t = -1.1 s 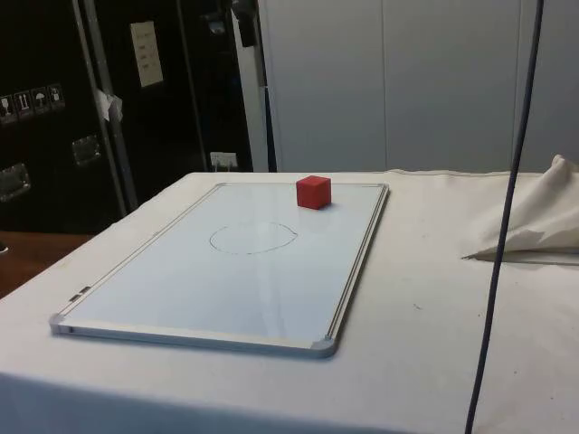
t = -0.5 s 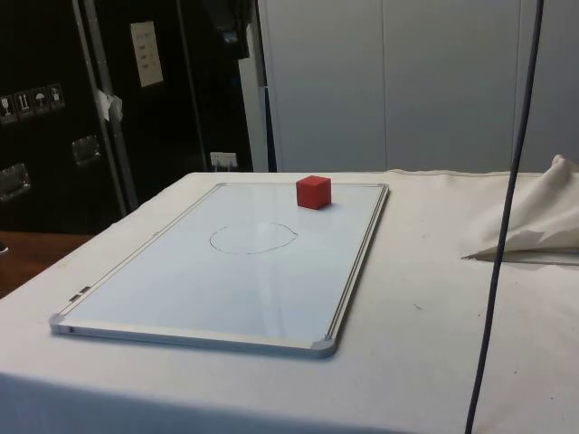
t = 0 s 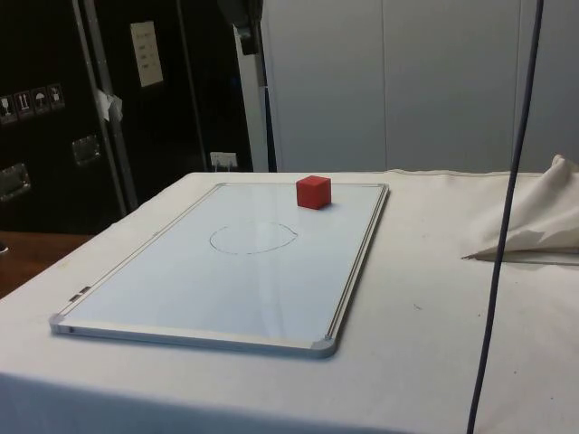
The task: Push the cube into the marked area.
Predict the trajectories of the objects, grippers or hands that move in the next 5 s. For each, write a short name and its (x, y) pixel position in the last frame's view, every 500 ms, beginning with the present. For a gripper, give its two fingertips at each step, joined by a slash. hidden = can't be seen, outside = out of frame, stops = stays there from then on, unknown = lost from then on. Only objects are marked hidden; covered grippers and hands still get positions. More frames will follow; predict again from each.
black robot gripper: (250, 53)/(252, 52) (271, 42)/(272, 41) (287, 36)/(289, 35) (302, 40)/(304, 39) (319, 56)/(321, 56) (332, 82)/(333, 81) (337, 109)/(338, 108) (340, 136)/(342, 135) (343, 154)/(345, 153) (341, 169)/(342, 167) (330, 180)/(332, 179)

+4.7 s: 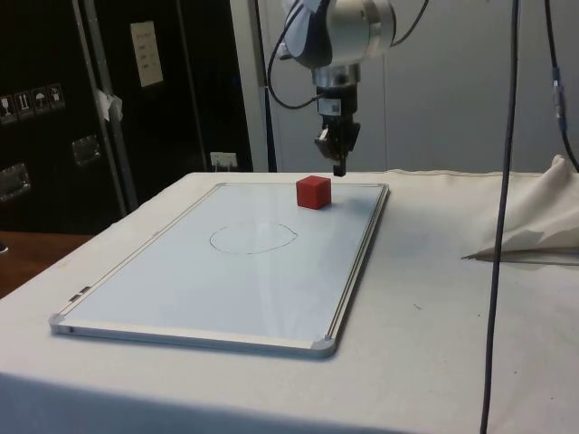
red cube: (314, 193) (306, 195) (292, 198) (277, 199) (267, 201) (262, 206) (260, 213) (257, 219) stops
black robot gripper: (338, 175)/(340, 174) (325, 184)/(327, 183) (309, 193)/(311, 191) (292, 197)/(294, 195) (274, 195)/(276, 194) (266, 196)/(268, 194) (264, 200)/(266, 198) (262, 202)/(264, 201) (255, 191)/(257, 190) (242, 169)/(245, 168) (233, 160)/(235, 159)

